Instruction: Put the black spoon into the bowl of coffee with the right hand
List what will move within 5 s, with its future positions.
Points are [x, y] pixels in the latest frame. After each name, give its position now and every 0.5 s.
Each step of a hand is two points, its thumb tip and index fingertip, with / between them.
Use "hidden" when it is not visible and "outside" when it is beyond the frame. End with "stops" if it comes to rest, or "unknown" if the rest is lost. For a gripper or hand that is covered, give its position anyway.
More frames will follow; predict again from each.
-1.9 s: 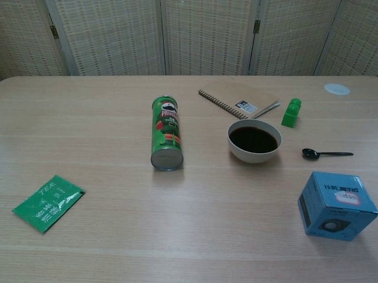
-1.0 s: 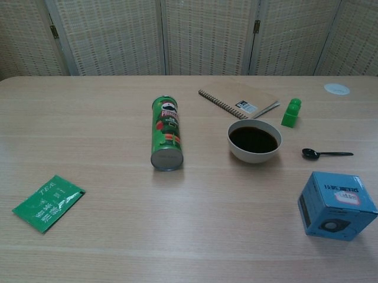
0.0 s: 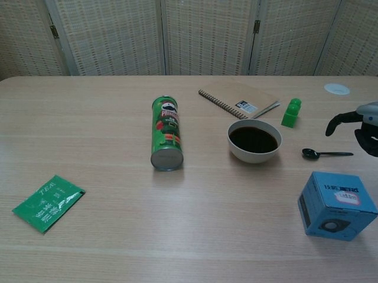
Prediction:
black plastic spoon: [326, 154] [326, 154] [326, 154] [324, 153] [316, 151] [314, 150] [312, 152] [317, 154] [321, 162] stops
right robot hand: [357, 131]/[327, 135] [348, 136]/[321, 140] [335, 147]/[311, 151] [330, 154]/[308, 155] [345, 154]/[321, 157] [340, 153]/[316, 158] [338, 158]/[315, 162] [354, 159]/[328, 163] [359, 146]/[335, 150] [350, 126]/[325, 133] [356, 109]/[330, 114]

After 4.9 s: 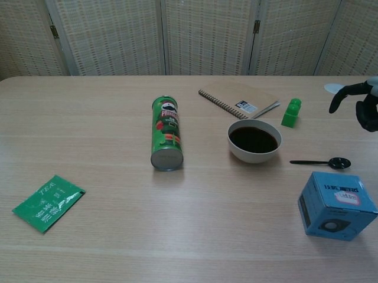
black plastic spoon: [321, 162] [321, 162] [321, 162] [321, 162] [321, 162] [321, 162] [321, 162] [322, 161] [322, 160] [325, 152] [319, 136]
right robot hand: [359, 104]/[331, 112] [342, 131]/[329, 123] [325, 153]/[320, 137] [313, 162]/[306, 150] [310, 165]/[305, 155] [311, 165]/[306, 156] [310, 166]/[305, 158] [311, 166]/[307, 161] [312, 166]/[310, 162] [315, 159]/[312, 155] [309, 140]/[306, 136]

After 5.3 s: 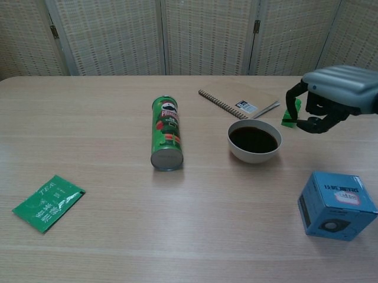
black plastic spoon: [307, 122] [262, 122] [238, 127] [233, 130] [243, 129] [232, 132] [242, 132] [236, 129] [240, 133] [256, 136] [247, 130]
right robot hand: [298, 124]/[295, 119] [256, 121]/[254, 116] [232, 124]/[231, 120] [226, 127]/[225, 123] [238, 125]/[237, 121] [226, 129]/[225, 125] [237, 128]/[236, 124] [231, 124]/[229, 121] [234, 130]/[232, 126] [250, 134]/[248, 130] [245, 126]/[242, 118]

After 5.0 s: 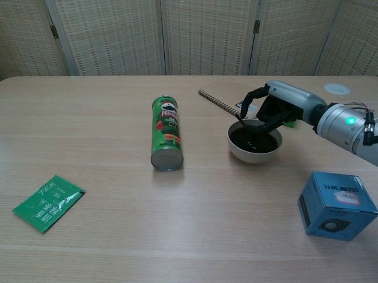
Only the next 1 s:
black plastic spoon: [247, 130] [242, 143] [244, 143]
right robot hand: [245, 126]/[242, 118] [272, 107]/[259, 76] outside

